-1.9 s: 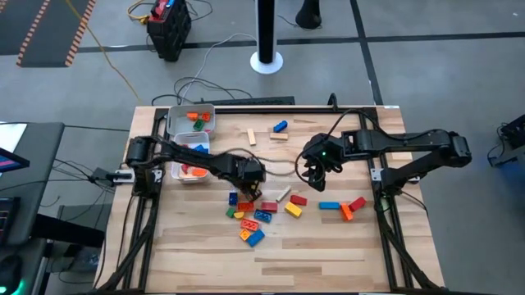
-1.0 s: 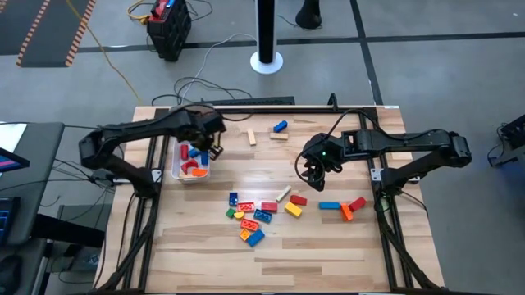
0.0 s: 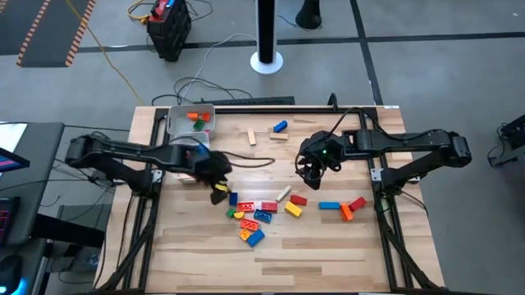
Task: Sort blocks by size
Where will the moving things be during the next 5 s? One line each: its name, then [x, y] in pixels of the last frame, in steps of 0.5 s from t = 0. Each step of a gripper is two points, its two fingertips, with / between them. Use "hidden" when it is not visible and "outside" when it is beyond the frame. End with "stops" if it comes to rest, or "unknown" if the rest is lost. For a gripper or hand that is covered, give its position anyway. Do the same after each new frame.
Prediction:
long blue studded brick: [262, 216] [262, 216] [262, 216] [262, 216] [262, 216] [262, 216] [262, 216] [266, 217] [270, 220] [275, 222] [275, 222]
robot's left gripper: [228, 181]/[231, 191] [225, 194]/[233, 202] [230, 192]/[241, 198] [229, 192]/[239, 197] [232, 193]/[239, 197] [241, 191]/[246, 197] [225, 189]/[231, 195] [231, 189]/[233, 198] [233, 189]/[232, 198] [238, 189]/[237, 199] [242, 193]/[241, 207]

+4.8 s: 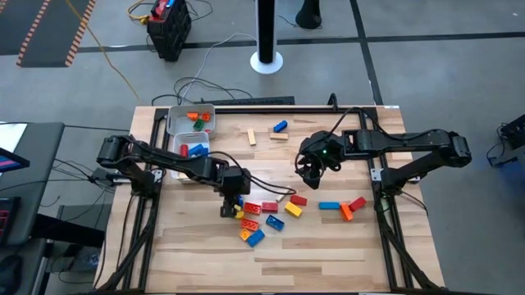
small blue studded brick: [239, 201] hidden hidden [246, 201] [240, 180] [232, 153] hidden hidden hidden hidden hidden
robot's left gripper: [240, 194]/[240, 205] [243, 195]/[240, 209] [240, 196]/[238, 207] [247, 195]/[245, 206] [243, 183]/[244, 194] [220, 134]/[227, 143] [194, 116]/[206, 122] [227, 125]/[238, 131] [245, 131]/[258, 134] [246, 135]/[259, 139] [244, 140]/[253, 143]
robot's right gripper: [296, 173]/[299, 164] [295, 173]/[298, 164] [295, 173]/[298, 164] [295, 173]/[298, 164] [300, 167]/[304, 159] [307, 147]/[313, 140] [304, 155]/[310, 147] [305, 152]/[310, 145] [304, 152]/[310, 145] [304, 156]/[310, 149] [304, 156]/[310, 149]

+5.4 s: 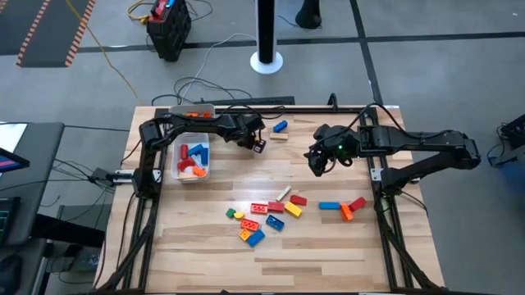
robot's left gripper: [247, 142]/[251, 144] [239, 129]/[243, 132] [201, 157]/[205, 159] [198, 161]/[211, 168] [219, 198]/[219, 212] [229, 206]/[225, 220] [237, 210]/[232, 223] [232, 209]/[230, 215] [226, 158]/[229, 163] [207, 119]/[213, 121] [206, 121]/[218, 124]

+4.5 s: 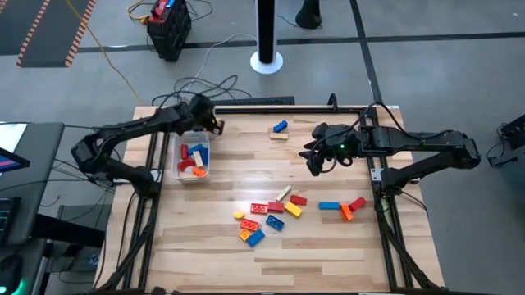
red rectangular block: [299, 200] [299, 200] [299, 200] [299, 200] [299, 200] [299, 200] [298, 200] [292, 184] [280, 144] [276, 139] [276, 141]
robot's left gripper: [207, 119]/[213, 121] [206, 121]/[218, 124] [240, 141]/[247, 148] [238, 152]/[248, 158] [221, 138]/[231, 144] [205, 133]/[216, 138] [202, 131]/[214, 135] [200, 132]/[212, 137] [235, 143]/[243, 153] [270, 147]/[277, 158] [275, 141]/[285, 149]
robot's right gripper: [299, 155]/[304, 147] [299, 160]/[304, 152] [299, 174]/[303, 165] [303, 198]/[304, 187] [296, 206]/[297, 194] [295, 204]/[296, 193] [292, 207]/[293, 196] [291, 193]/[293, 186] [275, 141]/[277, 137] [273, 133]/[275, 131] [275, 132]/[278, 129]

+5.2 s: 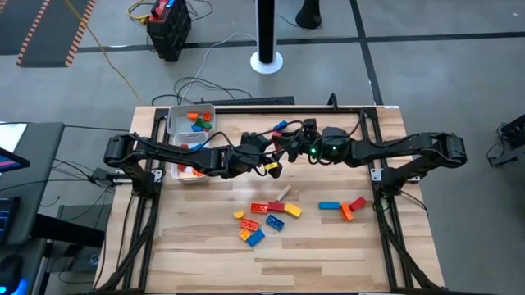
red rectangular block: [276, 141] [277, 148] [282, 150] [282, 151] [257, 151] [215, 149] [204, 149] stops
robot's left gripper: [275, 140]/[285, 149] [284, 152]/[291, 162] [289, 150]/[294, 161] [292, 153]/[295, 160] [279, 154]/[281, 159] [200, 148]/[205, 153] [189, 150]/[199, 158] [226, 146]/[235, 153] [226, 151]/[235, 157] [224, 143]/[233, 150] [223, 131]/[229, 141]
robot's right gripper: [274, 135]/[277, 132] [272, 145]/[273, 141] [281, 150]/[280, 144] [281, 155]/[280, 148] [289, 146]/[289, 139] [296, 158]/[298, 150] [297, 163]/[299, 155] [301, 167]/[304, 159] [314, 214]/[312, 203] [293, 219]/[294, 206] [286, 220]/[290, 208]

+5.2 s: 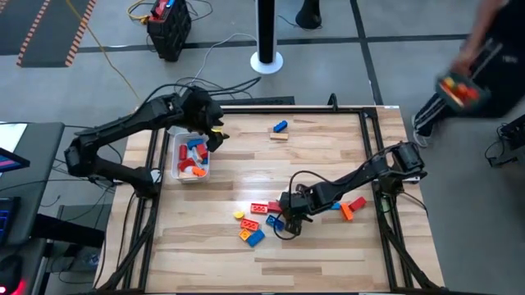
yellow rectangular block: hidden hidden [273, 166] [257, 153] [252, 149] [241, 145] [227, 141] [213, 136] hidden [189, 166] [189, 166]
robot's left gripper: [223, 125]/[228, 136] [232, 137]/[236, 146] [250, 153]/[253, 162] [258, 161]/[261, 171] [263, 157]/[265, 165] [264, 155]/[265, 160] [262, 153]/[264, 158] [216, 139]/[220, 144] [188, 160]/[193, 165] [197, 148]/[206, 155] [209, 144]/[218, 151]
robot's right gripper: [287, 220]/[291, 208] [287, 207]/[289, 199] [270, 171]/[271, 164] [252, 154]/[252, 148] [249, 153]/[250, 147] [250, 155]/[250, 149] [261, 154]/[263, 144] [272, 157]/[275, 147] [271, 160]/[276, 150] [292, 194]/[294, 181] [290, 199]/[288, 187]

